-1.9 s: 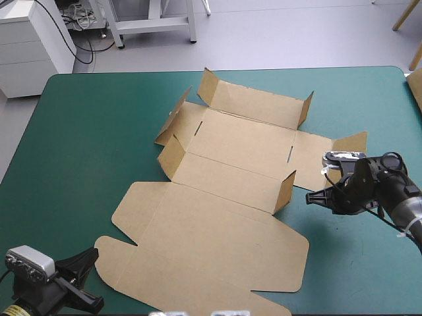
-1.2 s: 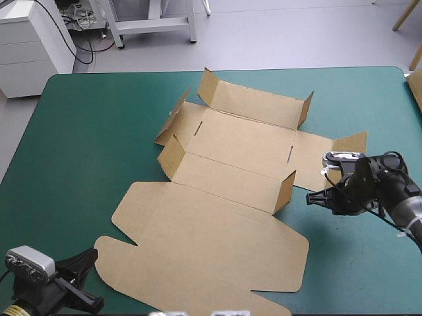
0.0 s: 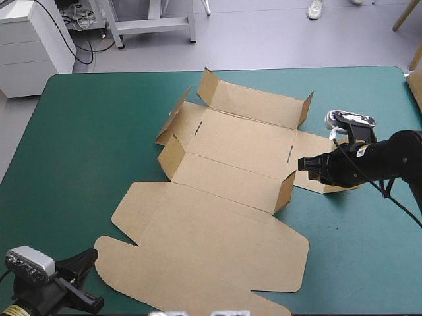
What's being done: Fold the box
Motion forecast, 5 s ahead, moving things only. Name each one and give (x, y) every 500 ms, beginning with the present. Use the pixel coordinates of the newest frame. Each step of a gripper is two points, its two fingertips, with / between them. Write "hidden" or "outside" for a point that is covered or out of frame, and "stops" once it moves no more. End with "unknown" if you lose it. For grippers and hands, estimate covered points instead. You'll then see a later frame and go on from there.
brown cardboard box: (222, 200) (222, 200) (222, 200) (222, 200) (222, 200) (223, 200) (225, 199) (226, 196) (226, 194) (218, 204) (210, 213)
right gripper: (310, 176)/(332, 182) (300, 176)/(334, 183) (288, 183)/(315, 189) (279, 188)/(302, 192) (277, 191)/(298, 194) (280, 193)/(294, 195) (281, 187)/(285, 187) (269, 168)/(273, 167) (257, 152)/(259, 150) (239, 155)/(241, 151) (221, 157)/(222, 153)

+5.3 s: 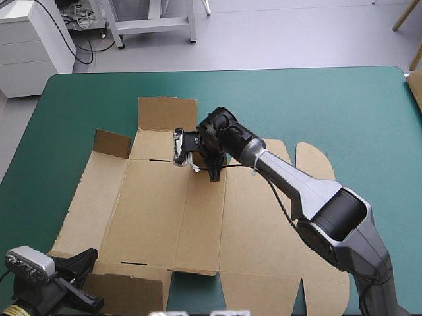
left gripper: (94, 249)/(98, 251) (94, 249)/(98, 251) (94, 249)/(98, 251) (94, 249)/(98, 251) (89, 248)/(107, 257) (90, 228)/(113, 240) (94, 196)/(118, 208) (97, 168)/(117, 182) (86, 161)/(92, 179) (72, 179)/(81, 190) (74, 215)/(89, 216)
right gripper: (210, 158)/(210, 154) (233, 134)/(251, 116) (312, 201)/(335, 182) (311, 243)/(329, 232) (317, 247)/(325, 242) (320, 249)/(323, 246) stops

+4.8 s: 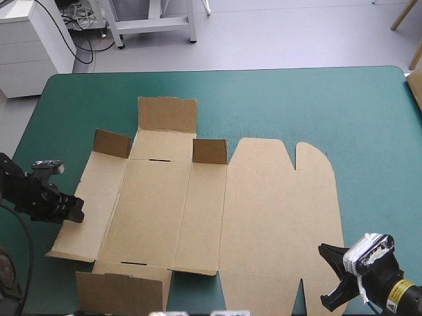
brown cardboard box: (204, 219) (205, 218) (205, 214) (204, 207) (213, 202) (229, 212) (235, 222) (230, 225) stops
left gripper: (71, 216)/(82, 218) (86, 217)/(99, 216) (97, 200)/(105, 199) (102, 168)/(106, 169) (140, 139)/(144, 141) (183, 137)/(185, 141) (196, 147)/(197, 150) (195, 154)/(196, 157) stops
right gripper: (319, 248)/(322, 245) (319, 248)/(322, 245) (319, 248)/(322, 245) (319, 248)/(322, 245) (319, 248)/(322, 245) (320, 247)/(324, 243) (324, 242)/(328, 239) (321, 245)/(331, 237) (328, 227)/(346, 218) (338, 205)/(364, 194) (328, 171)/(351, 163)

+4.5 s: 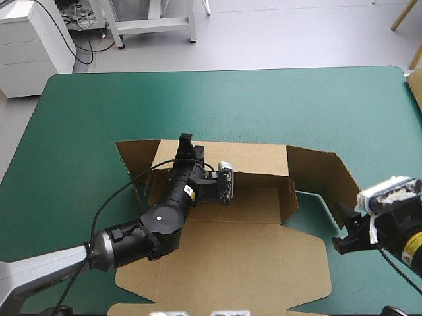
brown cardboard box: (229, 225) (229, 225) (229, 225) (229, 225) (223, 227) (220, 227) stops
right gripper: (338, 205)/(364, 194) (328, 171)/(351, 163) (319, 137)/(338, 131) (305, 136)/(331, 132) (306, 163)/(330, 163) (304, 180)/(319, 196) (292, 188)/(309, 195) (279, 195)/(300, 195) (271, 198)/(292, 194) (268, 195)/(288, 192) (268, 190)/(285, 188)

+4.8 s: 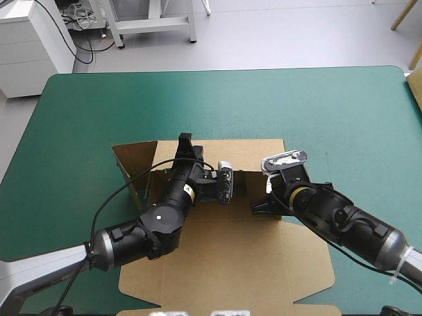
brown cardboard box: (219, 226) (222, 223) (225, 220) (231, 215) (244, 216) (244, 211) stops
left gripper: (194, 154)/(195, 157) (204, 160)/(206, 170) (213, 166)/(216, 182) (212, 152)/(216, 173) (110, 102)/(145, 129) (88, 143)/(122, 157) (90, 223)/(94, 227) (74, 238)/(79, 242) (76, 239)/(81, 242) (80, 241)/(84, 244) (83, 243)/(88, 246)
right gripper: (266, 193)/(285, 191) (270, 186)/(286, 185) (274, 180)/(286, 178) (281, 171)/(290, 170) (290, 156)/(299, 155) (288, 137)/(296, 136) (282, 135)/(290, 134) (281, 142)/(291, 140) (284, 113)/(306, 111) (281, 132)/(302, 130) (279, 151)/(297, 148)

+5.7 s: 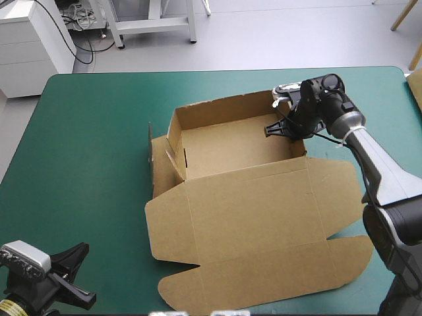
brown cardboard box: (249, 200) (255, 183) (261, 169) (263, 170) (262, 170) (262, 171) (260, 178) (256, 183) (248, 181) (240, 180) (227, 190)
left gripper: (84, 244)/(88, 247) (82, 227)/(102, 236) (84, 203)/(117, 215) (104, 140)/(139, 146) (74, 113)/(78, 126) (131, 134)/(131, 138) (155, 127)/(155, 131) (166, 122)/(168, 125) (159, 125)/(165, 126) (151, 128)/(163, 127) (149, 133)/(159, 132)
right gripper: (290, 138)/(298, 136) (309, 125)/(317, 123) (324, 115)/(334, 113) (324, 115)/(334, 113) (324, 116)/(334, 114) (324, 115)/(334, 113) (311, 118)/(320, 116) (299, 119)/(307, 117) (289, 118)/(298, 116) (280, 116)/(288, 114) (270, 126)/(279, 125)

